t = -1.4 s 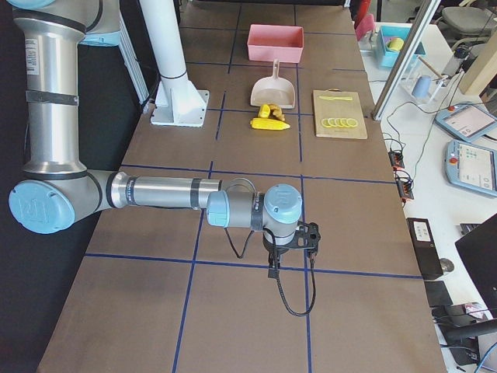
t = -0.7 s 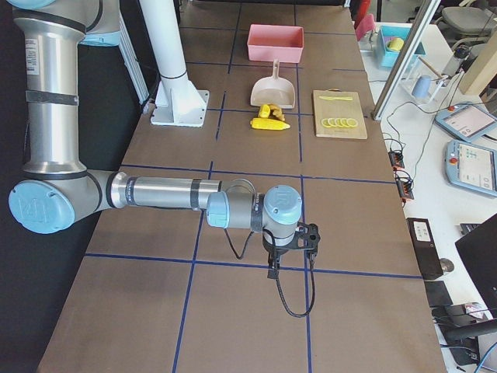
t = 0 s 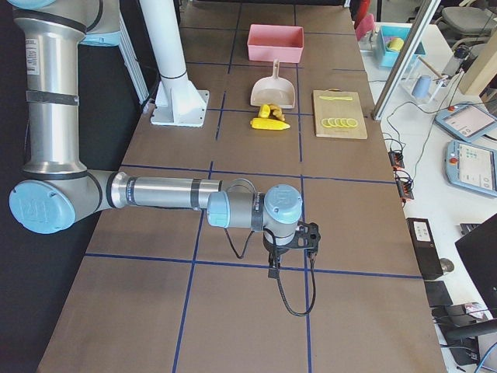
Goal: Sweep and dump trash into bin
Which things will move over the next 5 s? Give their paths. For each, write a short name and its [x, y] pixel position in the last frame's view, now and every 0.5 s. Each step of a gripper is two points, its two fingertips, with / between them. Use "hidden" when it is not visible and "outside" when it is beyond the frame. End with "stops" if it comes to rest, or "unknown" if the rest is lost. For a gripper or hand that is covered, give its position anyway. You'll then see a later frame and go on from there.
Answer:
robot's left gripper: outside outside outside outside/[295, 3] [301, 17]/[292, 20] [297, 32]/[286, 34] [295, 38]/[283, 39] stops
robot's right gripper: [276, 244]/[273, 272] [276, 243]/[274, 271] [277, 240]/[276, 267] [284, 228]/[283, 255] [289, 207]/[288, 232] [282, 199]/[281, 223] [265, 187]/[260, 207] [243, 196]/[238, 215] [234, 203]/[229, 222] [232, 210]/[229, 221] [231, 209]/[229, 214]

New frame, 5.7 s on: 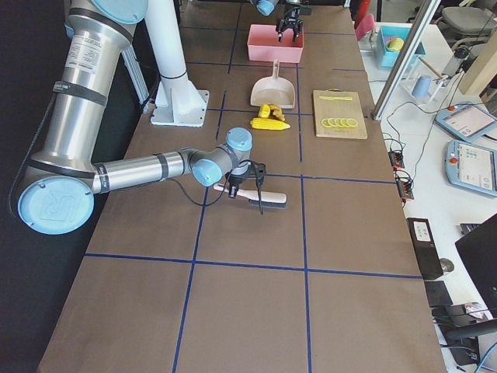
white hand brush with dark bristles: [255, 197] [260, 181] [265, 164] [268, 156] [268, 156] [268, 156] [269, 156] [269, 156] [267, 151] [264, 144] [261, 136]
robot's left gripper: [291, 46]/[277, 46] [286, 60]/[271, 59] [282, 68]/[267, 67] [280, 73]/[264, 71] [283, 75]/[268, 74] [282, 75]/[268, 74] [279, 76]/[269, 76] stops
robot's right gripper: [237, 181]/[236, 187] [245, 161]/[244, 166] [248, 153]/[247, 158] [247, 152]/[247, 157] [247, 152]/[247, 157] [248, 152]/[247, 157] [249, 152]/[248, 157] [249, 151]/[248, 156] [248, 147]/[247, 151] [242, 135]/[242, 140] [238, 128]/[238, 131]

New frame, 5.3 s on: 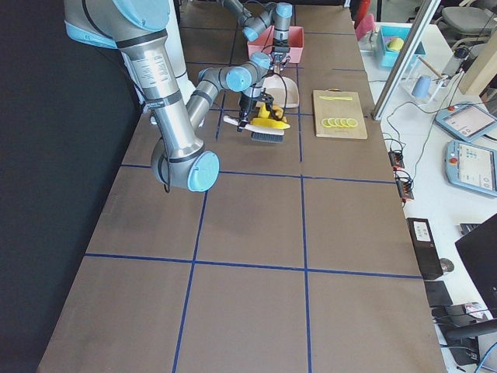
white hand brush with dark bristles: [259, 131] [255, 129] [254, 127] [255, 124] [257, 121] [259, 114] [262, 107] [262, 102] [262, 97] [267, 95] [274, 95]
yellow corn cob: [269, 124] [269, 124] [270, 124] [271, 121] [272, 119] [274, 111] [276, 102] [276, 100] [275, 98] [273, 98] [269, 98]
small yellow toy vegetable: [264, 112] [264, 112] [264, 112] [264, 110] [264, 109] [264, 102] [264, 94] [265, 92] stops
brown ginger root: [277, 112] [277, 112] [277, 112] [277, 111] [277, 110] [277, 104] [277, 96] [278, 94] [279, 92] hidden hidden
robot's right gripper: [238, 127]/[238, 131] [234, 126]/[234, 129] [233, 125]/[234, 128] [234, 125]/[234, 128] [237, 121]/[237, 124] [240, 115]/[240, 118] [243, 107]/[243, 110] [241, 101]/[242, 104] [242, 96]/[243, 99] [249, 96]/[250, 99] [258, 91]/[258, 95]

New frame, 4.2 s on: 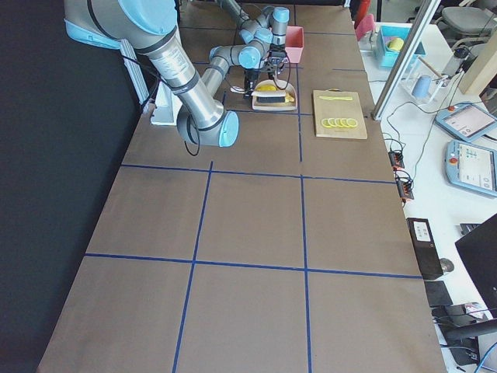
white hand brush with dark bristles: [262, 95] [270, 95] [277, 95] [281, 96] [282, 99] [282, 101] [282, 103] [280, 113] [278, 124] [276, 134] [276, 134]
beige dustpan: [275, 92] [273, 92] [271, 92] [268, 92] [264, 92] [262, 92] [264, 88] [274, 69] [285, 51] [295, 33] [290, 22]
yellow corn cob: [275, 97] [271, 98] [268, 98] [264, 99] [260, 98] [259, 97] [261, 93] [272, 74] [284, 56] [294, 38] [289, 26]
small yellow toy vegetable: [266, 89] [264, 90] [261, 90] [259, 91] [256, 90] [255, 88] [257, 85] [266, 67] [276, 48] [285, 31] [279, 20]
brown ginger root: [279, 91] hidden hidden hidden hidden hidden hidden hidden hidden [299, 33] [294, 21]
robot's left gripper: [275, 79]/[270, 79] [274, 80]/[269, 79] [274, 80]/[269, 79] [269, 80]/[263, 79] [266, 80]/[261, 79] [265, 79]/[260, 78] [267, 77]/[262, 76] [278, 65]/[272, 64] [285, 47]/[279, 46] [289, 23]/[283, 22] [283, 8]/[278, 8]
robot's right gripper: [244, 95]/[245, 98] [253, 95]/[253, 98] [260, 91]/[260, 95] [262, 95]/[262, 99] [262, 98]/[262, 102] [262, 100]/[262, 104] [262, 101]/[262, 105] [261, 107]/[261, 111] [253, 124]/[252, 128] [255, 133]/[254, 137] [255, 133]/[255, 138]

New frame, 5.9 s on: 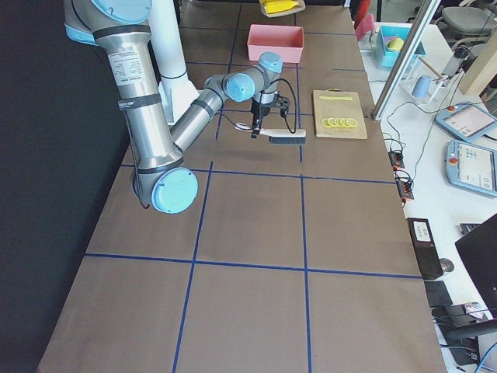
white hand brush with dark bristles: [276, 134] [275, 134] [275, 134] [276, 134] [276, 134] [276, 134] [276, 134] [276, 134] [275, 137] [273, 144] [270, 155]
yellow corn cob: [281, 7] [281, 6] [280, 8] [281, 12] [282, 18] hidden hidden hidden hidden hidden hidden
small yellow toy vegetable: [270, 2] [270, 2] [269, 3] [270, 5] [270, 8] [275, 26] [280, 44] stops
brown ginger root: [285, 2] [284, 1] [283, 1] [283, 3] [283, 5] [287, 25] [291, 47] stops
robot's right gripper: [254, 133]/[253, 138] [253, 133]/[253, 138] [253, 133]/[253, 137] [254, 133]/[253, 137] [253, 133]/[253, 137] [253, 134]/[253, 138] [254, 134]/[253, 138] [254, 133]/[253, 138] [253, 134]/[253, 138] [253, 136]/[253, 140] [248, 152]/[248, 157]

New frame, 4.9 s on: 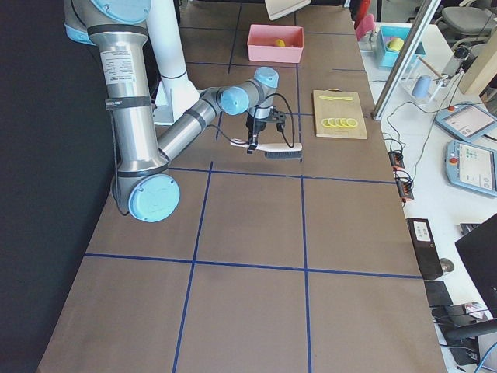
white hand brush with dark bristles: [272, 150] [264, 172] [258, 190] [255, 198] [252, 206] [250, 209] stops
beige dustpan: [286, 2] [282, 17] [279, 29] [278, 32] [277, 34] [276, 39] [272, 46] [272, 59] [272, 75] [268, 85] [266, 87]
robot's left gripper: outside outside [272, 10]/[267, 11] [271, 14]/[265, 15] [271, 15]/[266, 16] [272, 19]/[266, 19] [270, 27]/[264, 28] [273, 44]/[267, 44] [275, 64]/[269, 63] [268, 72]/[263, 71] [266, 74]/[261, 73]
robot's right gripper: [250, 147]/[250, 151] [241, 171]/[240, 176] [235, 188]/[234, 193] [231, 201]/[230, 206] [229, 205]/[228, 210] [228, 202]/[227, 212] [234, 193]/[230, 212] [245, 191]/[240, 210] [252, 190]/[247, 210] stops

